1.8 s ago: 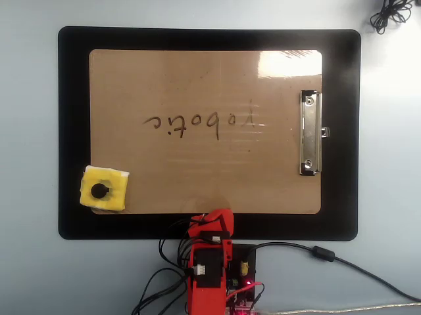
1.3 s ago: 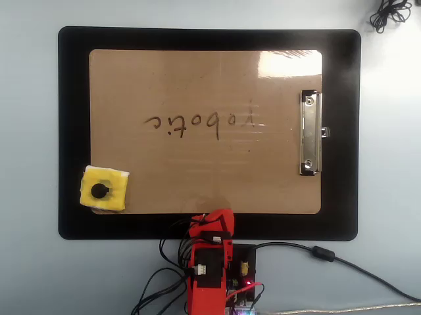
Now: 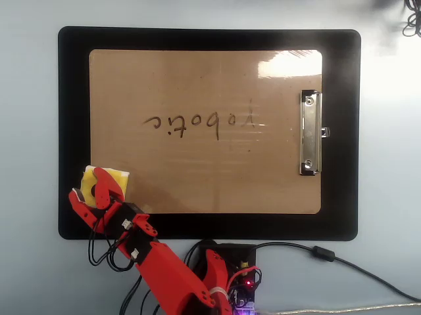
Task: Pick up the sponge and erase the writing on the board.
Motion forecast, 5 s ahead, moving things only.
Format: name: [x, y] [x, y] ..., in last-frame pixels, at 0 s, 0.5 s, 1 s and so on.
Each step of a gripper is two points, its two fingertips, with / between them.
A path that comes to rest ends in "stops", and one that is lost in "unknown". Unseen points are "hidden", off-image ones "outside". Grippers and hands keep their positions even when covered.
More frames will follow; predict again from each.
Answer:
yellow sponge with black knob: [104, 188] [104, 188] [104, 188] [105, 189] [107, 191] [122, 165] [180, 143] [237, 121] [242, 135] [246, 150] [243, 150]
red robot gripper: [74, 190]/[95, 170] [82, 193]/[101, 172] [86, 192]/[101, 172] [91, 196]/[103, 179] [95, 201]/[105, 182] [109, 170]/[122, 156] [166, 144]/[183, 136] [224, 117]/[244, 116] [230, 130]/[250, 130] [236, 142]/[255, 145] [235, 140]/[252, 143]

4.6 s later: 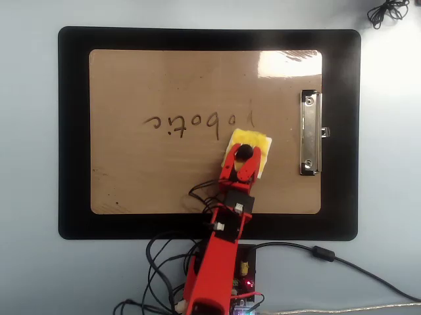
yellow sponge with black knob: [247, 153] [242, 149] [237, 145] [249, 132] [254, 145] [245, 143] [232, 140] [220, 137] [211, 137] [206, 141] [196, 133]
red robot gripper: [237, 144]/[257, 148] [234, 139]/[251, 142] [231, 134]/[246, 137] [247, 119]/[259, 122] [255, 129]/[266, 133] [245, 128]/[256, 131] [231, 125]/[241, 126] [217, 122]/[227, 123] [207, 122]/[217, 122] [200, 126]/[211, 126] [190, 118]/[200, 117]

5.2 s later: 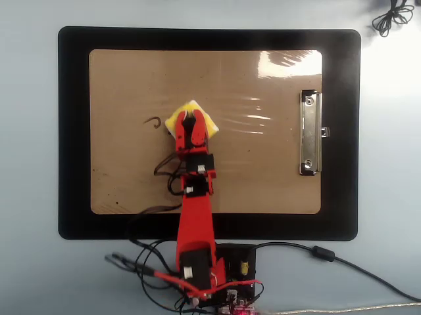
yellow sponge with black knob: [191, 126] [186, 123] [182, 138] [177, 147] [172, 151] [165, 149] [156, 140] [152, 145] [111, 171] [118, 199] [106, 190]
red robot gripper: [185, 111]/[195, 110] [179, 109]/[189, 107] [173, 125]/[184, 122] [167, 133]/[178, 130] [161, 138]/[172, 134] [153, 136]/[164, 132] [144, 128]/[154, 124] [139, 132]/[149, 128] [98, 159]/[108, 153] [105, 188]/[114, 181] [90, 180]/[99, 173]

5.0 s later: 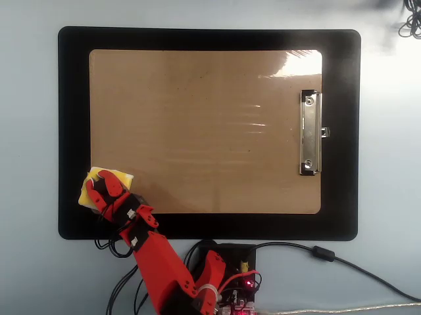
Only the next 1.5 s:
red robot gripper: [90, 180]/[99, 173] [89, 182]/[107, 168] [86, 190]/[111, 173] [155, 174]/[182, 169]

